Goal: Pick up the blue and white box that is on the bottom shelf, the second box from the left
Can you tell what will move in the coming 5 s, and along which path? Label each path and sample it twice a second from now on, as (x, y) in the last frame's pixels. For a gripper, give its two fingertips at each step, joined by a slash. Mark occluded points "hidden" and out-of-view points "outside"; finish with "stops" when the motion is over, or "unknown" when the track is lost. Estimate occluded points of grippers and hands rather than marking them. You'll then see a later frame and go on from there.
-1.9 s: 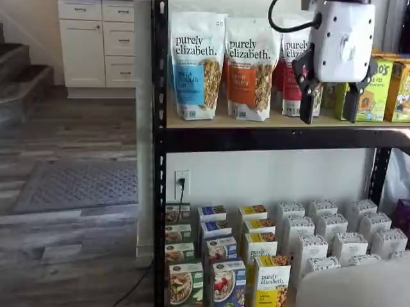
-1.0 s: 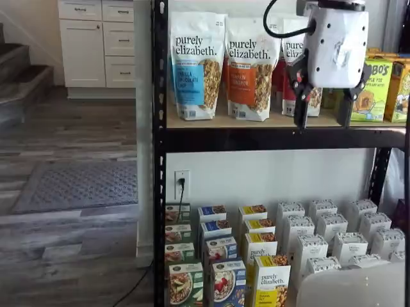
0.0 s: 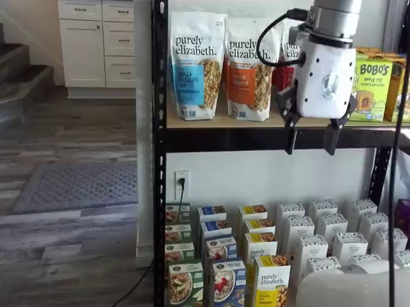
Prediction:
white robot gripper with black fingers: (290, 153)/(330, 153) (283, 166)/(323, 168) (282, 177)/(322, 178) (279, 187)/(318, 188) (277, 194)/(315, 195) (275, 196)/(313, 197) (273, 196)/(311, 195) (273, 197)/(311, 197) (267, 204)/(305, 205) (259, 214)/(297, 215) (254, 224)/(289, 224)

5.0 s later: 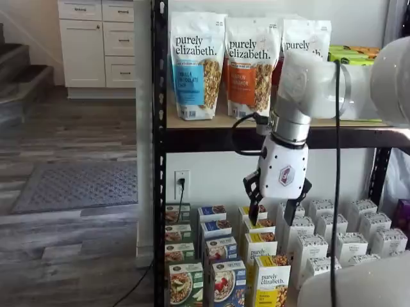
white robot gripper with black fingers: (254, 224)/(289, 224) (249, 235)/(284, 235) (246, 244)/(281, 246) (244, 254)/(278, 255) (240, 262)/(274, 262) (238, 270)/(270, 269) (238, 274)/(269, 273) (237, 277)/(268, 276) (236, 280)/(266, 279) (234, 282)/(263, 281) (231, 285)/(260, 283)

